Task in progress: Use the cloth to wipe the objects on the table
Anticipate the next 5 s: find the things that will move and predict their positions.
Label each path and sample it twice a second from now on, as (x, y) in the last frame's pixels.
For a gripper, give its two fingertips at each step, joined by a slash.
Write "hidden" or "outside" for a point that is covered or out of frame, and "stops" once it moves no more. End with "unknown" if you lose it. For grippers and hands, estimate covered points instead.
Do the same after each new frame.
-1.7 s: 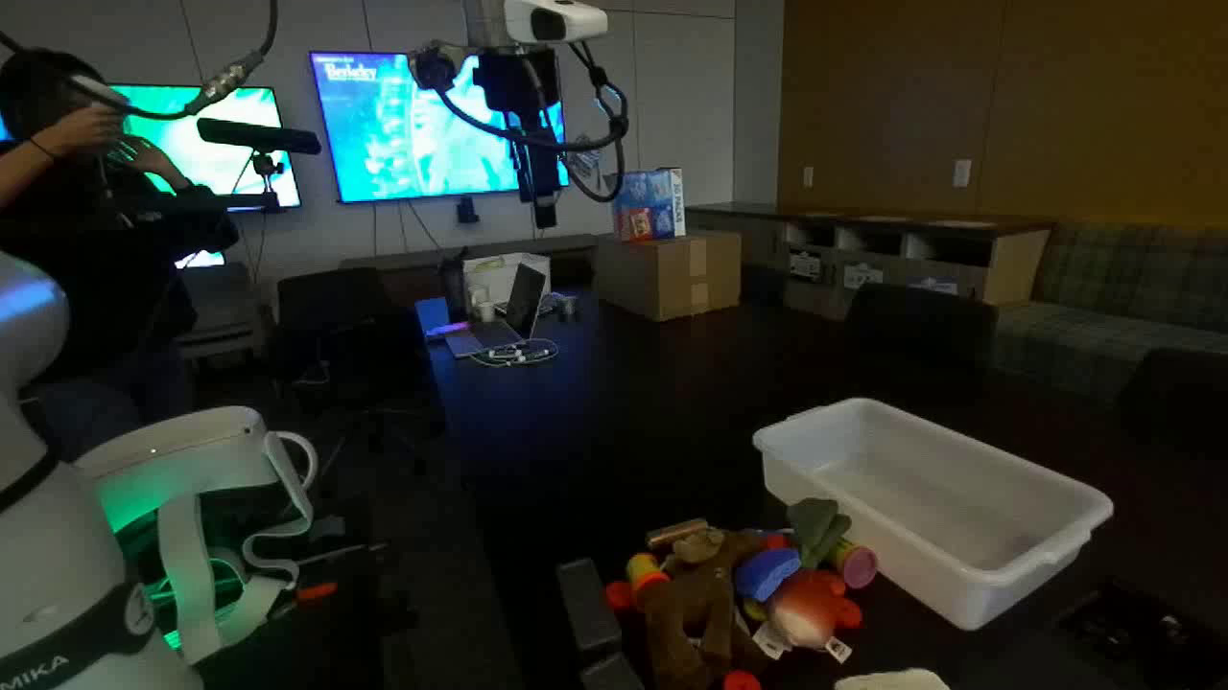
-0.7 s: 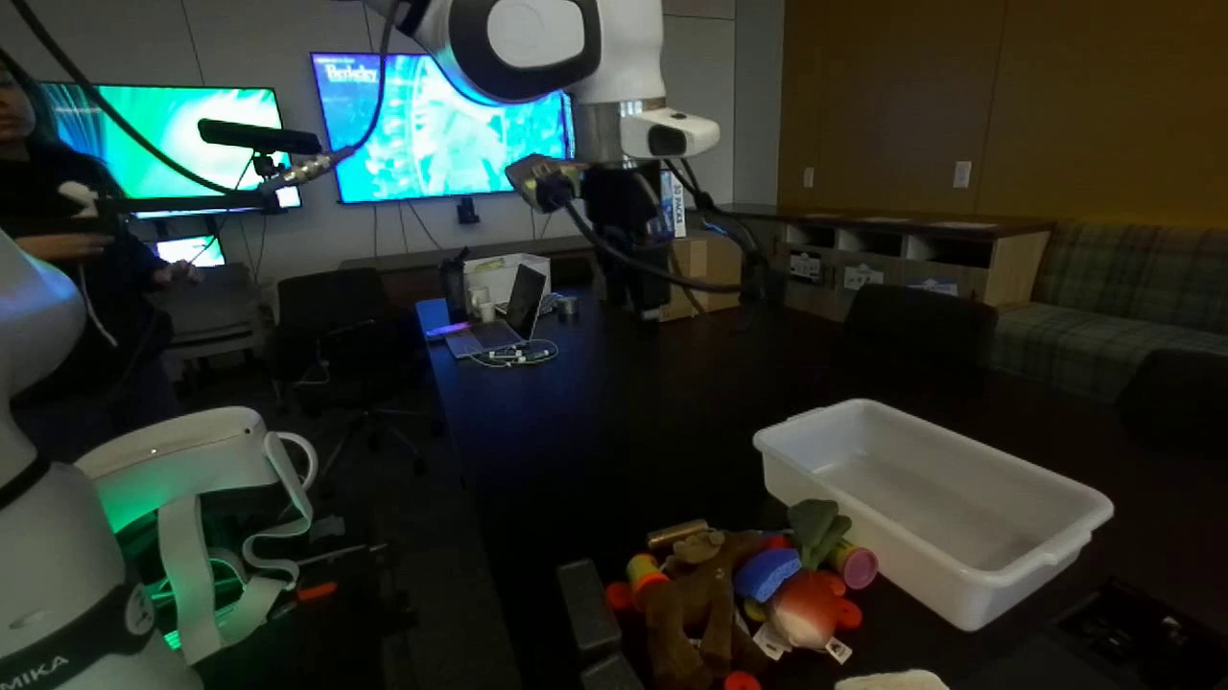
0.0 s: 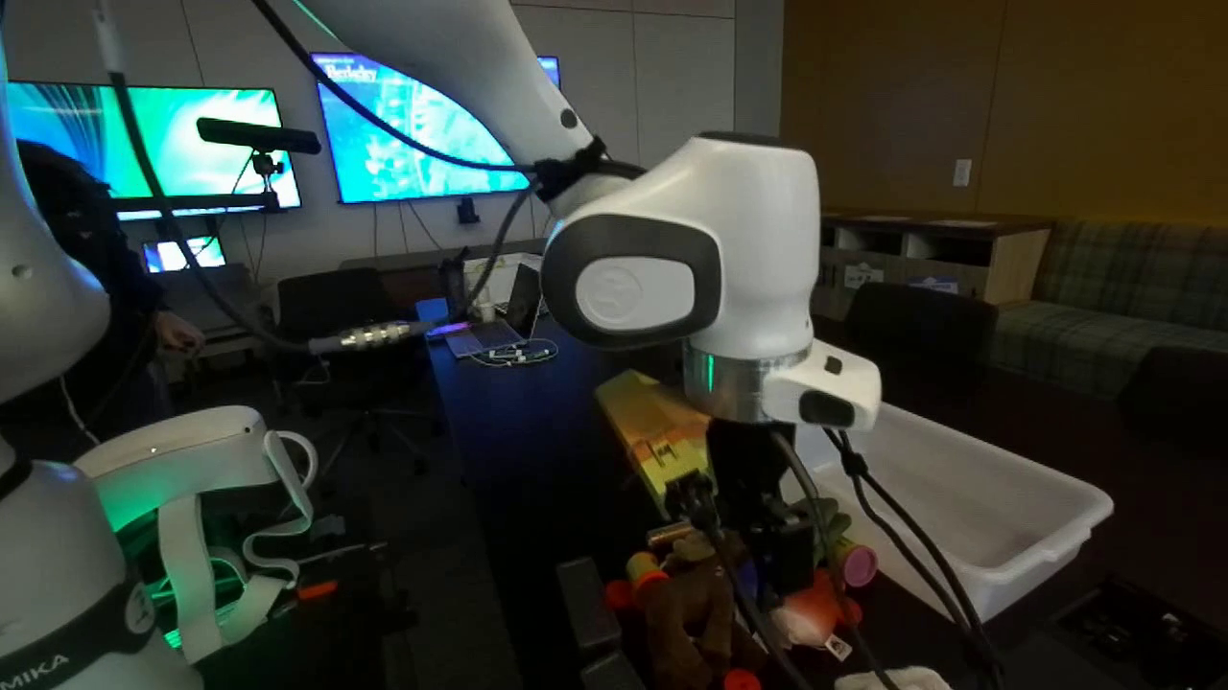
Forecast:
white cloth: (892, 684) (892, 684) hidden hidden hidden hidden hidden hidden hidden (559, 620) (537, 536)
brown plush toy: (693, 606) (693, 606) (693, 606) (693, 606) (693, 606) hidden hidden hidden hidden (695, 571) (691, 527)
blue sponge: (767, 571) hidden hidden hidden hidden hidden hidden (767, 571) (765, 569) (756, 577) (746, 596)
yellow tub with red label: (647, 575) (647, 575) (647, 575) (647, 575) (647, 575) hidden hidden hidden hidden hidden (637, 496)
gray block: (587, 606) (587, 606) (587, 606) (587, 606) (587, 606) (587, 606) hidden (572, 585) (557, 547) (543, 510) hidden
red bottle cap: hidden hidden hidden hidden hidden hidden hidden hidden hidden (656, 643) (627, 585)
red bottle cap: (620, 596) (620, 596) (620, 596) (620, 596) (620, 596) (620, 596) hidden hidden hidden hidden (610, 504)
toy beads on white string: hidden hidden hidden hidden hidden hidden hidden hidden hidden (724, 587) (712, 556)
gripper: (771, 605)/(718, 532) outside/(794, 628) outside outside outside outside outside outside outside (561, 618)/(561, 617) (533, 524)/(533, 523)

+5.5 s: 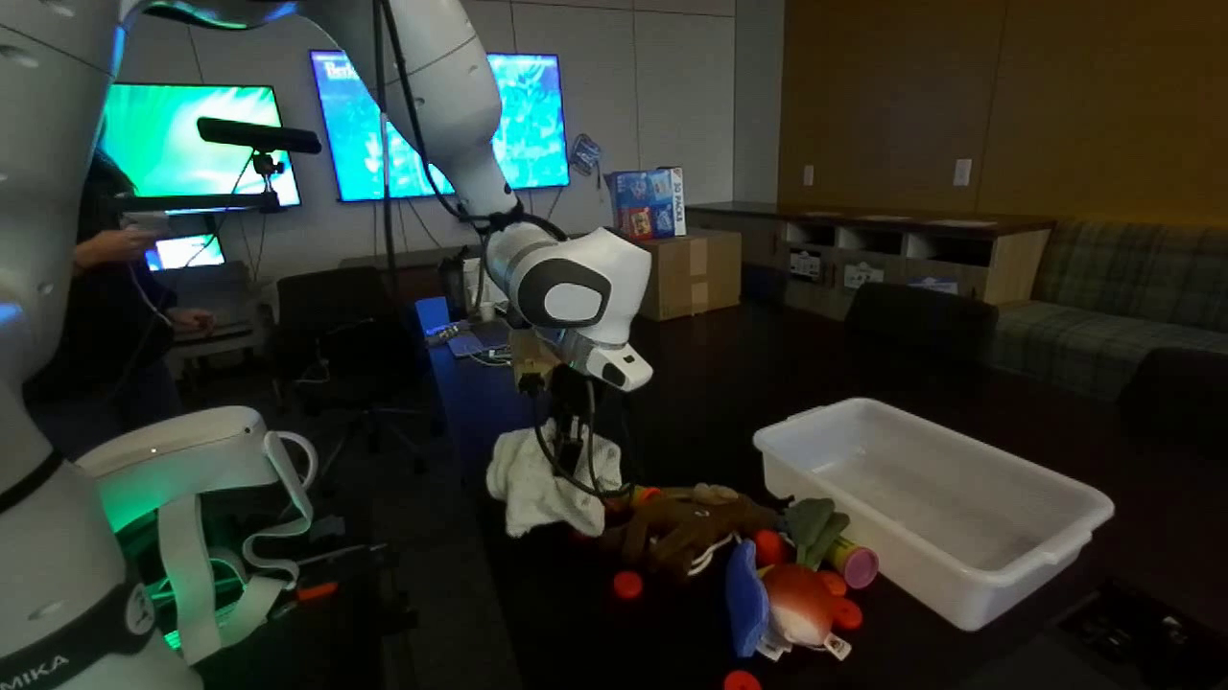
white cloth: (553, 479) (621, 476) (735, 584) (807, 658) (786, 650) (733, 603) (650, 527) (620, 470) (619, 432) (685, 471) (781, 594)
brown plush toy: (691, 527) (691, 527) (691, 527) (691, 527) (691, 527) (682, 510) (652, 457) (643, 434) stops
red plush radish with green leaves: (802, 581) (802, 581) hidden hidden hidden (756, 514) (721, 486) (696, 478) (679, 479) stops
blue sponge: (746, 596) (746, 596) (746, 596) (746, 596) hidden hidden (585, 456) (583, 450) stops
yellow tub with red label: (637, 496) hidden hidden (636, 496) (634, 496) (609, 480) (574, 454) (543, 437) (521, 426) (540, 429) (527, 427)
red bottle cap: (627, 585) (627, 585) (627, 585) (627, 585) (627, 585) (627, 585) (581, 559) (566, 550) stops
red bottle cap: (610, 504) hidden hidden (609, 504) (605, 503) (582, 492) (568, 487) stops
toy beads on white string: (712, 556) (712, 556) hidden hidden hidden (787, 533) (751, 507) (734, 494) (729, 489) (729, 489) hidden
gripper: (552, 469)/(552, 468) (613, 459)/(613, 457) (747, 575)/(746, 573) outside outside/(786, 688) (720, 592)/(719, 590) (641, 516)/(640, 515) (589, 457)/(588, 456) (616, 412)/(615, 411) (681, 450)/(680, 449) (774, 569)/(773, 568)

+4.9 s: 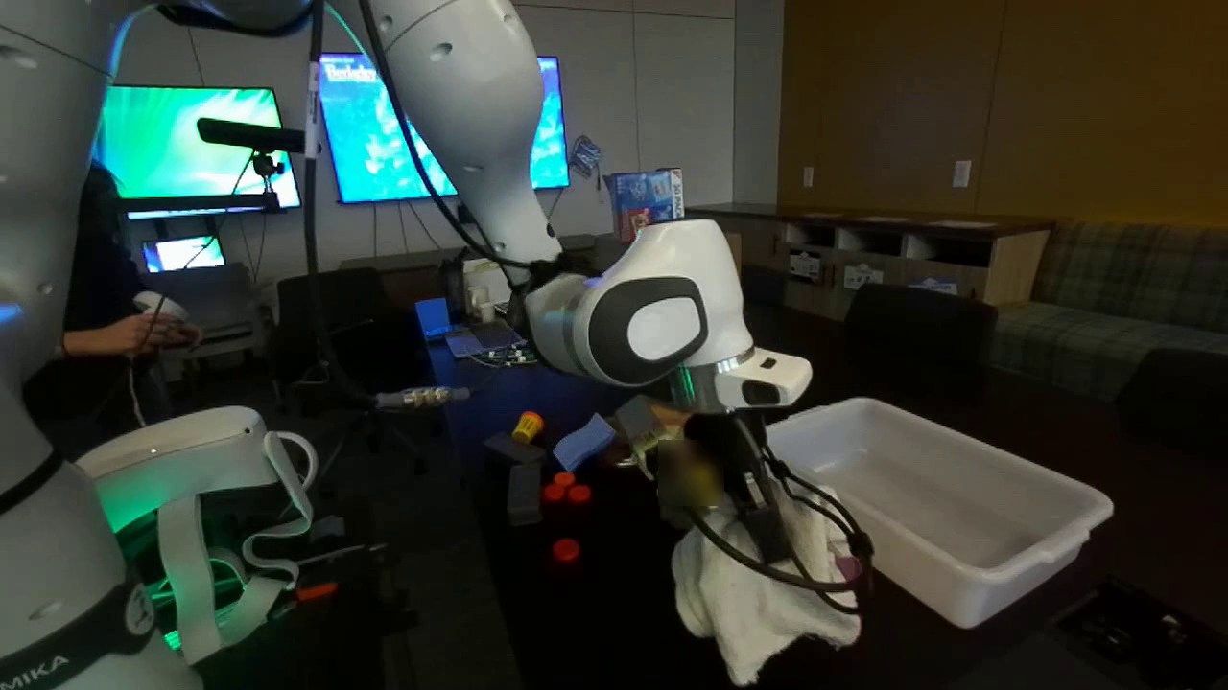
white cloth: (764, 585) (870, 637) (898, 644) (876, 626) (822, 582) (758, 524) (718, 482) (682, 441) (682, 449) (667, 511) (573, 530)
red plush radish with green leaves: (679, 479) (679, 479) (679, 479) (679, 479) (677, 479) (666, 477) (639, 464) (614, 452) stops
yellow tub with pink lid: (835, 562) hidden hidden hidden hidden hidden hidden hidden hidden (714, 439) (714, 439)
gripper: (759, 554)/(758, 552) (862, 639)/(860, 637) (900, 659)/(899, 657) (869, 615)/(868, 613) (806, 561)/(805, 560) (740, 510)/(739, 509) (685, 469)/(685, 468) (672, 427)/(672, 426) (683, 414)/(683, 413) (669, 495)/(668, 493) (560, 557)/(560, 555)

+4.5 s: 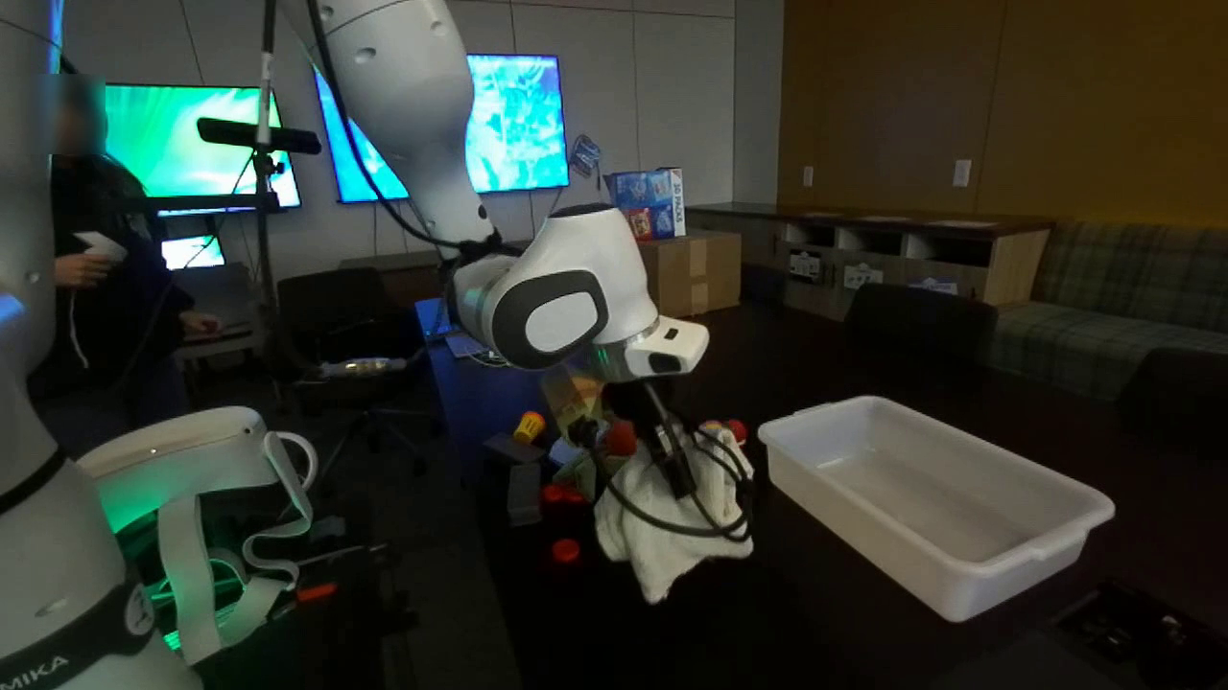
white cloth: (673, 510) (579, 528) (499, 540) (515, 504) (583, 505) (591, 559) (561, 603) (553, 548) (581, 486) (616, 426) (661, 370)
gray block: (524, 493) hidden hidden hidden (524, 493) (524, 493) hidden hidden hidden hidden (522, 456)
red bottle cap: (566, 550) (566, 550) (566, 550) (568, 547) hidden hidden hidden hidden hidden hidden (553, 491)
gripper: (672, 487)/(671, 485) (568, 558)/(568, 557) (496, 518)/(495, 517) (505, 481)/(504, 480) (584, 481)/(583, 480) (604, 533)/(604, 532) (550, 598)/(549, 596) (543, 539)/(543, 538) (539, 483)/(538, 482) (569, 427)/(568, 426) (660, 357)/(659, 356)

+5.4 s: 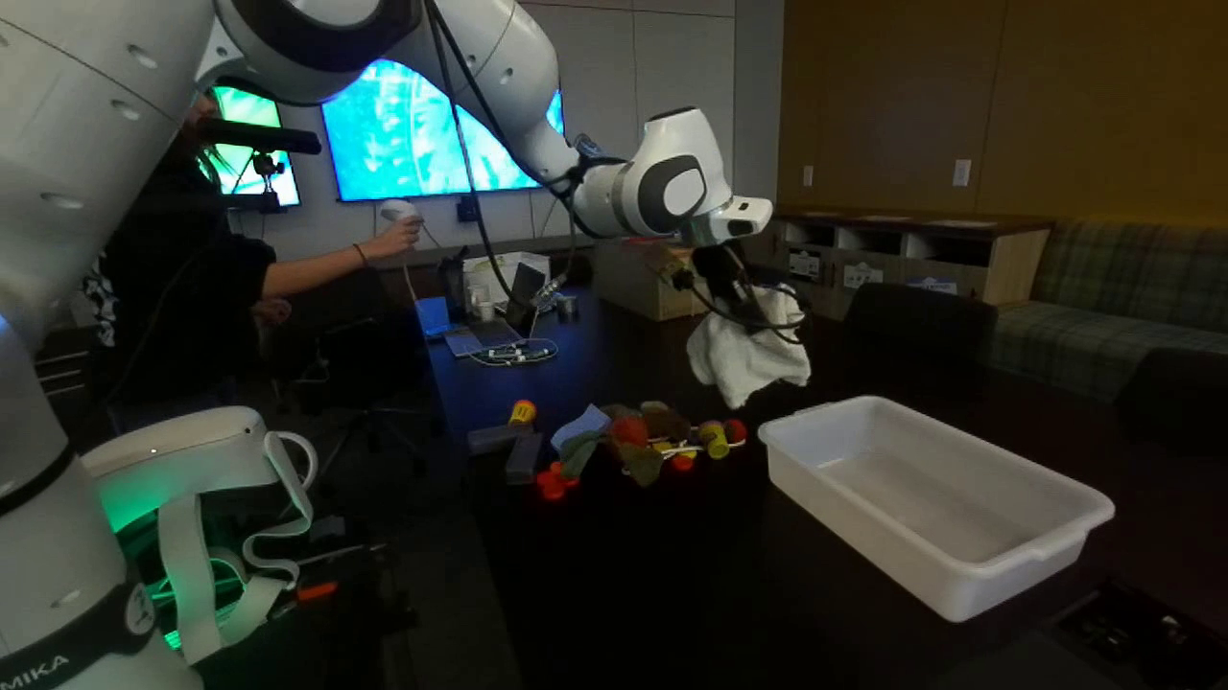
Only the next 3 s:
white cloth: (748, 345) (846, 370) (896, 483) stops
gripper: (745, 334)/(744, 334) (848, 352)/(843, 348) (898, 356)/(879, 342) (852, 303)/(824, 287) (773, 286)/(748, 270) (694, 278)/(672, 260) (597, 280)/(579, 256)

